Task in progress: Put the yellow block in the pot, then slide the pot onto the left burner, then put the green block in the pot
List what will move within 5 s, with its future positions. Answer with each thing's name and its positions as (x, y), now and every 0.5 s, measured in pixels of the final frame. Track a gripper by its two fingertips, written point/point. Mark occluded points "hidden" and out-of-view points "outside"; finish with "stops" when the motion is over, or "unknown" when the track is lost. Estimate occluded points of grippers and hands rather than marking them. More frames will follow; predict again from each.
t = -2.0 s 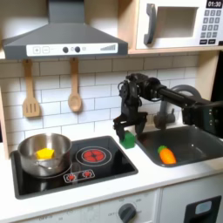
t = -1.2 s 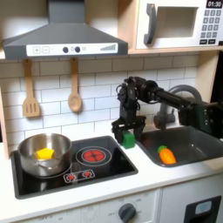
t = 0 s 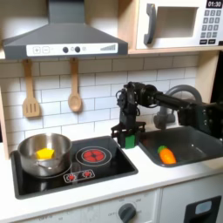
green block: (128, 140) (126, 137) (121, 126) (113, 119) (95, 118) (79, 120) (63, 125) (57, 131) (58, 137) (59, 141) (60, 144)
gripper: (123, 144)/(131, 142) (122, 141)/(129, 139) (116, 129)/(123, 127) (107, 122)/(115, 120) (91, 120)/(99, 118) (73, 123)/(82, 120) (57, 129)/(65, 126) (50, 134)/(58, 131) (51, 143)/(59, 139) (54, 145)/(62, 142) (53, 146)/(65, 141)

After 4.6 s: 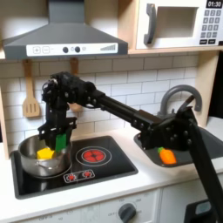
green block: (60, 141) (60, 145) (61, 149) stops
steel pot: (45, 155) (47, 154) (49, 154) stops
gripper: (54, 145)/(62, 142) (52, 147)/(66, 141) (51, 146)/(67, 139) (50, 138)/(67, 132) (56, 132)/(73, 127) (66, 123)/(84, 120) (67, 113)/(84, 110) (65, 104)/(82, 100) (64, 104)/(82, 100) (60, 111)/(77, 107) (62, 107)/(79, 103)

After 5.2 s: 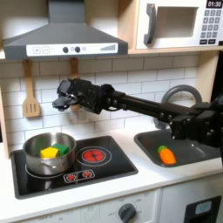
gripper: (62, 106)/(79, 102) (65, 101)/(82, 97) (69, 97)/(85, 93) (67, 93)/(84, 89) (67, 88)/(84, 85) (68, 87)/(85, 85) (74, 89)/(80, 88) (76, 89)/(81, 88) (75, 86)/(80, 85) (75, 84)/(80, 83) (75, 82)/(80, 81)

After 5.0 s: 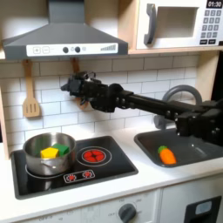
wooden spoon: (79, 86) (79, 86) (79, 86) (79, 86) (79, 86) (80, 86) (82, 86) (82, 86) (74, 89) (65, 93) (57, 97)
gripper: (75, 82)/(80, 81) (75, 81)/(80, 80) (75, 81)/(79, 80) (75, 81)/(79, 80) (75, 80)/(80, 79) (75, 79)/(80, 78) (76, 78)/(81, 77) (77, 78)/(82, 77) (66, 85)/(71, 84) (59, 90)/(64, 89) (52, 90)/(57, 89)

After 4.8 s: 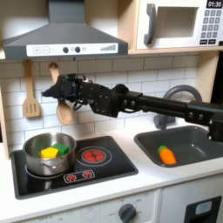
wooden spoon: (60, 95) (53, 99) (46, 103) (41, 106) (37, 107) (37, 110) (37, 114) (39, 115) (43, 113) (38, 118) (35, 121)
gripper: (55, 91)/(60, 90) (47, 92)/(52, 91) (40, 97)/(45, 96) (34, 99)/(39, 98) (33, 103)/(38, 102) (32, 105)/(37, 104) (33, 111)/(37, 110) (34, 112)/(39, 111) (37, 110)/(42, 109) (33, 115)/(38, 113) (30, 119)/(35, 117)

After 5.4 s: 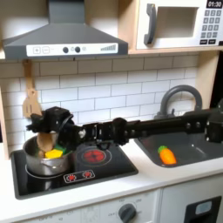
wooden spoon: (39, 122) (39, 122) (38, 122) (42, 124) (49, 120) (44, 121) (40, 122) (47, 118) (55, 116) (50, 116) (50, 116)
gripper: (35, 121)/(39, 119) (38, 120)/(43, 118) (34, 119)/(39, 117) (36, 121)/(41, 119) (44, 117)/(49, 115) (39, 118)/(44, 116) (35, 119)/(40, 117) (42, 116)/(47, 114) (50, 113)/(55, 111) (45, 113)/(49, 111) (42, 113)/(46, 111)

